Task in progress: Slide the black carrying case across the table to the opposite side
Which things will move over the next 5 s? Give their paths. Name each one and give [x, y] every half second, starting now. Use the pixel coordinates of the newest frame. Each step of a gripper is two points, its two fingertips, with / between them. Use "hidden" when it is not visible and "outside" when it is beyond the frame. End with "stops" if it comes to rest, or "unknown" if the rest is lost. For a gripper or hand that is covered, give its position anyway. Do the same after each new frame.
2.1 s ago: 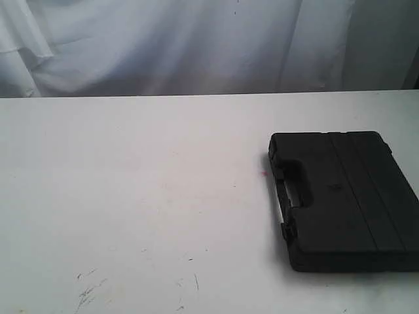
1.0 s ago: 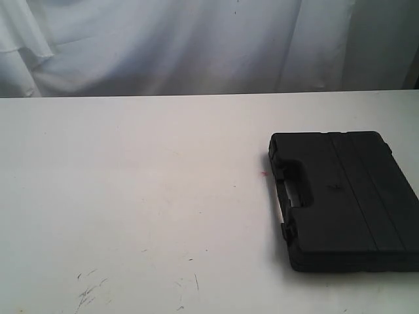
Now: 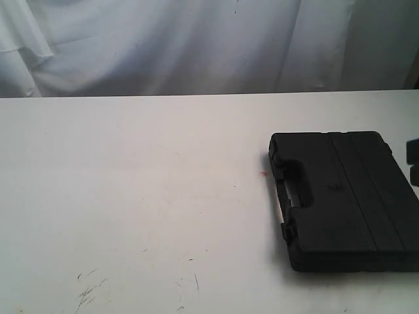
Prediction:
black carrying case: [346, 203] [346, 203] [346, 203] [346, 203] [346, 203] [345, 203] [345, 203] [324, 205] [277, 207] [239, 204] [216, 203]
right gripper: outside outside outside [270, 172]/[288, 172] [262, 186]/[286, 186] [268, 195]/[287, 195] [274, 203]/[288, 204] [256, 208]/[267, 210] [207, 209]/[217, 211] [172, 207]/[182, 208] [153, 197]/[163, 199]

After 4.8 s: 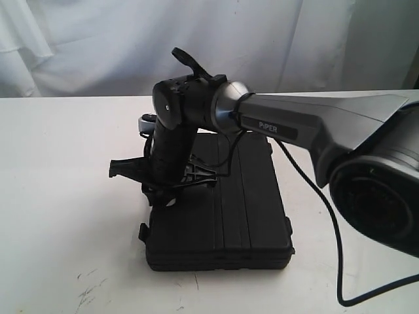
right gripper: [151, 205]/[161, 207] [155, 185]/[166, 187] [180, 144]/[187, 145] [202, 116]/[211, 117] [224, 73]/[245, 77] [252, 50]/[281, 57] outside outside outside outside outside

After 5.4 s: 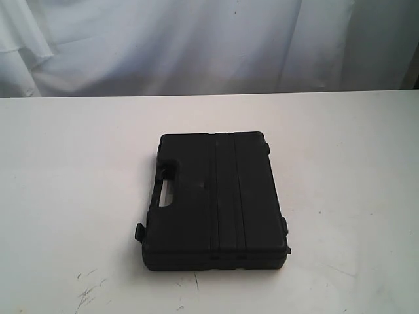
left gripper: outside outside outside outside outside outside outside [36, 135]/[44, 132] [119, 167]/[137, 166] [134, 192]/[156, 188] [147, 211]/[163, 205]

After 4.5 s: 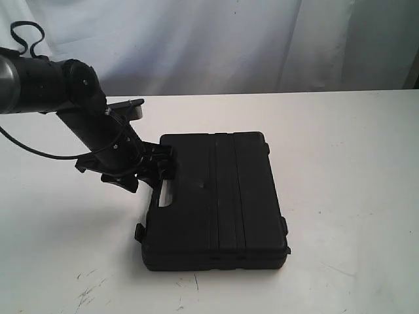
black carrying case: [214, 203] [214, 203] [194, 204] [153, 201] [103, 197] [81, 198] stops
left gripper: [134, 192]/[156, 188] [147, 211]/[163, 205] [133, 207]/[145, 203] [96, 202]/[105, 200] [45, 201]/[55, 199] [18, 201]/[33, 200] [8, 200]/[33, 201] outside outside outside outside

